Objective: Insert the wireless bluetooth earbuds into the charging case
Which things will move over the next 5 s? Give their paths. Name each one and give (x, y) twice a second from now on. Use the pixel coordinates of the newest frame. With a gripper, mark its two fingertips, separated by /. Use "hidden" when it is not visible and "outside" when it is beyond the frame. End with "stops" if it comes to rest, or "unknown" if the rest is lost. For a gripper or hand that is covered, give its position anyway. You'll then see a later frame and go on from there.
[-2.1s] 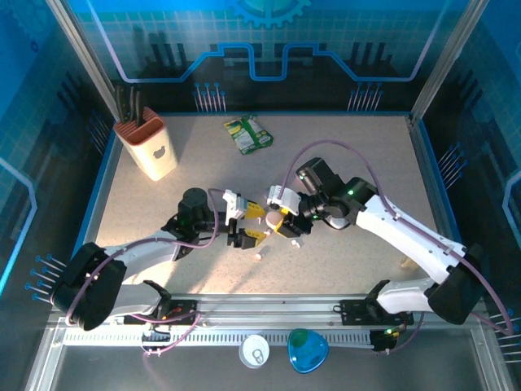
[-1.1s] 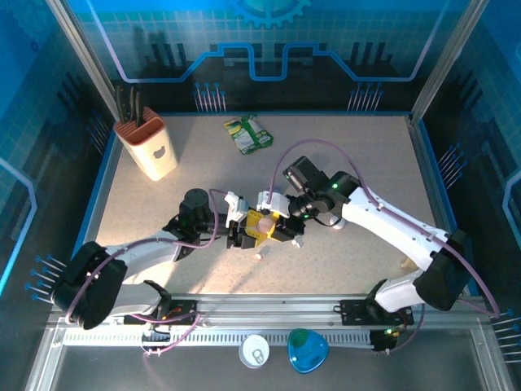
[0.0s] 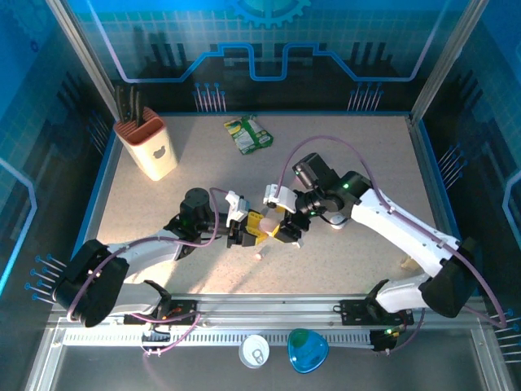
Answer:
pink charging case: (268, 225) (269, 223) (269, 215) (261, 199) (257, 190) (251, 184) stops
robot's left gripper: (268, 226)/(268, 235) (269, 223)/(268, 232) (268, 218)/(268, 227) (261, 203)/(262, 212) (257, 194)/(259, 203) (252, 188)/(254, 197) stops
robot's right gripper: (275, 234)/(278, 213) (280, 220)/(288, 199) (287, 207)/(298, 186) (302, 198)/(316, 199) (280, 225)/(290, 230) (266, 230)/(275, 234) (263, 229)/(270, 232) (264, 228)/(268, 230) (263, 227)/(267, 230) (264, 224)/(267, 226) (286, 228)/(290, 229)

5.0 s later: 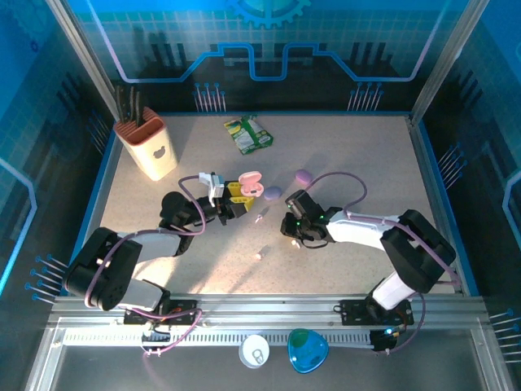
pink charging case: (251, 184) (252, 185) (252, 186) (253, 189) (254, 193) (257, 198) (259, 202) (259, 202) (258, 200) (247, 189) (233, 176)
pink earbud: hidden hidden hidden hidden (280, 210) (268, 207) (265, 203) (263, 204) (262, 205) (252, 194) (239, 180)
robot's left gripper: (251, 188)/(254, 197) (252, 189)/(254, 197) (252, 190)/(255, 198) (253, 192)/(255, 200) (253, 197)/(256, 205) (258, 204)/(260, 212) (258, 206)/(260, 215) (258, 207)/(260, 215) (258, 205)/(260, 213) (250, 196)/(253, 204) (230, 178)/(235, 184)
robot's right gripper: (285, 228)/(290, 229) (297, 223)/(302, 223) (300, 221)/(305, 221) (299, 225)/(304, 224) (286, 213)/(291, 211) (270, 209)/(274, 205) (268, 204)/(272, 201) (265, 205)/(269, 203) (264, 207)/(272, 202) (271, 221)/(284, 211) (256, 248)/(270, 238)

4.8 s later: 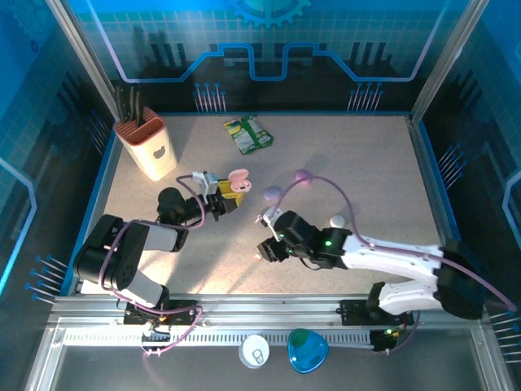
pink charging case: (239, 181) (224, 169) (221, 167) (221, 167) (225, 168) (250, 181) (262, 187) stops
pink earbud: (244, 185) (230, 173) (227, 171) (227, 171) (232, 172) (255, 186) hidden hidden hidden hidden (270, 194)
pink earbud: (258, 257) hidden hidden hidden hidden (264, 189) (263, 190) stops
robot's left gripper: (239, 185)/(243, 192) (222, 172)/(227, 178) (221, 173)/(227, 178) (222, 173)/(227, 178) (226, 173)/(231, 179) (253, 187)/(257, 195) (264, 193)/(267, 202) stops
robot's right gripper: (262, 245)/(275, 234) (251, 255)/(262, 246) (257, 258)/(264, 251) (261, 255)/(264, 252) (269, 234)/(273, 232) (270, 196)/(273, 195) (266, 189)/(268, 189) (263, 193)/(265, 193) (261, 193)/(266, 194) (260, 190)/(269, 190) (258, 173)/(267, 172)

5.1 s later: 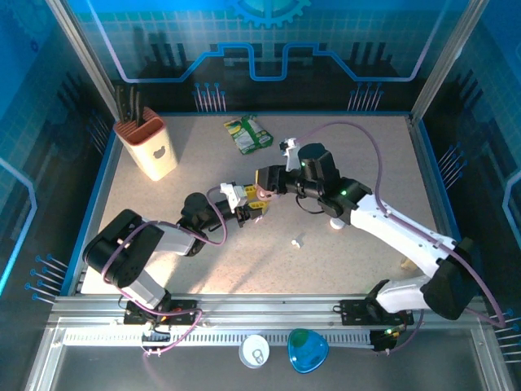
pink charging case: (266, 188) (263, 185) (264, 185) (264, 185) (263, 184) (274, 189) (291, 196) (297, 207) stops
robot's left gripper: (264, 191)/(268, 200) (263, 187)/(267, 195) (264, 187)/(268, 196) (263, 185)/(267, 193) (262, 183)/(266, 191) (262, 184)/(267, 194) (257, 185)/(268, 213) (256, 197)/(266, 224) stops
robot's right gripper: (258, 174)/(266, 173) (266, 180)/(282, 180) (265, 173)/(283, 178) (268, 175)/(290, 179) (268, 184)/(280, 192) (266, 183)/(268, 186) (295, 194)/(298, 197) (300, 203)/(303, 206) (293, 198)/(308, 205) (312, 196)/(337, 192) (329, 225)/(350, 211)

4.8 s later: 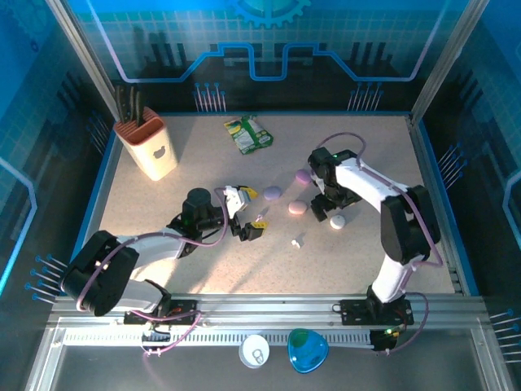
white charging case: (337, 222) (337, 222) (339, 222) (323, 214) (312, 204) (309, 196) (307, 193) (305, 194) (292, 207) (278, 220) (277, 218)
robot's left gripper: (258, 196)/(268, 222) (258, 197)/(268, 223) (258, 198)/(268, 224) (260, 194)/(271, 219) (275, 189)/(288, 212) (295, 189)/(305, 208) (303, 189)/(309, 198) (305, 192)/(307, 196) (285, 207)/(286, 211) (279, 224)/(279, 229) (278, 216)/(277, 228)
robot's right gripper: (325, 218)/(349, 205) (329, 226)/(347, 213) (334, 225)/(344, 218) (318, 211)/(329, 207) (310, 200)/(320, 203) (310, 191)/(314, 198) (308, 185)/(311, 191) (305, 184)/(312, 194) (300, 201)/(313, 190) (280, 225)/(281, 218) (279, 221)/(280, 218)

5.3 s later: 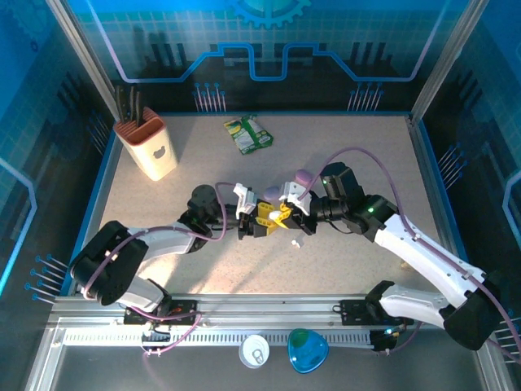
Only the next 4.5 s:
white charging case: (275, 215) (273, 213) (271, 211) (263, 206) (255, 201) stops
robot's left gripper: (279, 215)/(279, 224) (279, 217)/(279, 222) (274, 217)/(274, 221) (258, 205)/(258, 209) stops
robot's right gripper: (278, 218)/(278, 215) (277, 218)/(283, 201) (284, 198)/(296, 182) (296, 214)/(310, 210) (294, 238)/(304, 235) (291, 242)/(299, 239) stops

